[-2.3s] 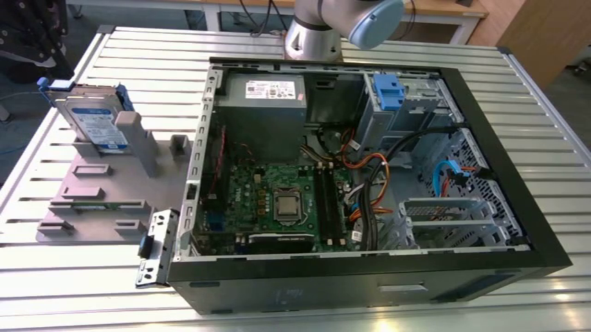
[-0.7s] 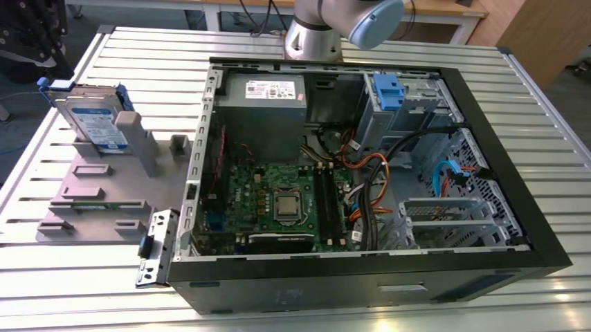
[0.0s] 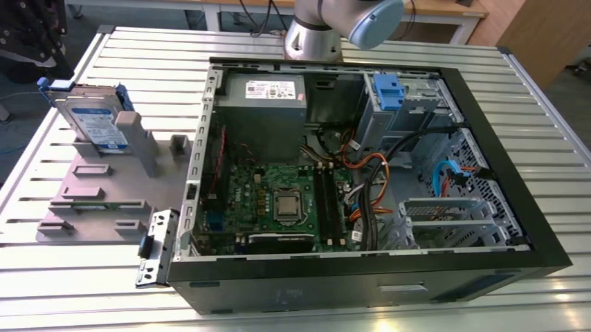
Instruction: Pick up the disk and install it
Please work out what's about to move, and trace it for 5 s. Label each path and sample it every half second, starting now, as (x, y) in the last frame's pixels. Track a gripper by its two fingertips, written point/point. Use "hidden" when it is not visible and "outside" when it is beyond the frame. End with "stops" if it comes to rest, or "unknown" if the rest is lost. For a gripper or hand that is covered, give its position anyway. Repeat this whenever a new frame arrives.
gripper: (77, 94)/(77, 95) (77, 94)/(77, 95) (78, 93)/(76, 96) (81, 87)/(72, 101) (83, 82)/(69, 105) (83, 81)/(68, 106) (90, 92)/(76, 117) (89, 93)/(75, 117) (88, 93)/(74, 117) (90, 96)/(76, 120) (92, 99)/(78, 123)

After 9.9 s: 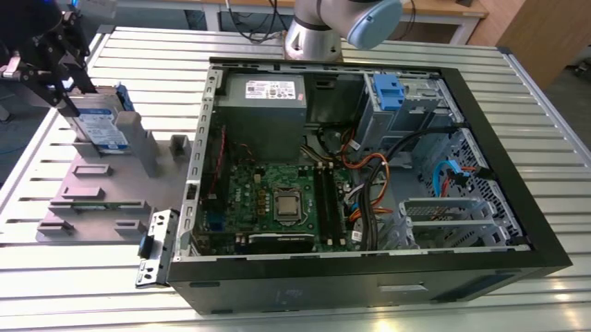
gripper: (97, 108)/(85, 131) (97, 107)/(85, 130) (98, 106)/(86, 129) (98, 104)/(86, 127) (99, 102)/(87, 125) (97, 100)/(86, 123) stops

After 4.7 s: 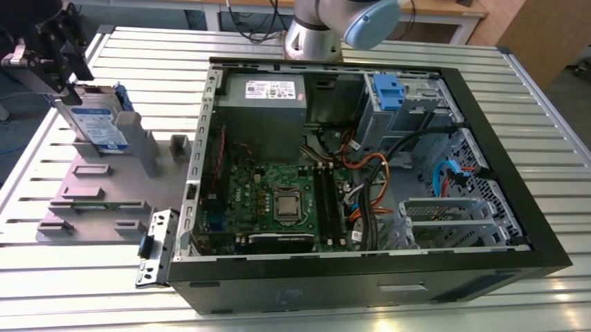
gripper: (95, 97)/(86, 120) (94, 97)/(84, 119) (91, 97)/(81, 120) (89, 98)/(79, 121) (88, 100)/(78, 122) (88, 102)/(79, 124) (89, 104)/(79, 126) stops

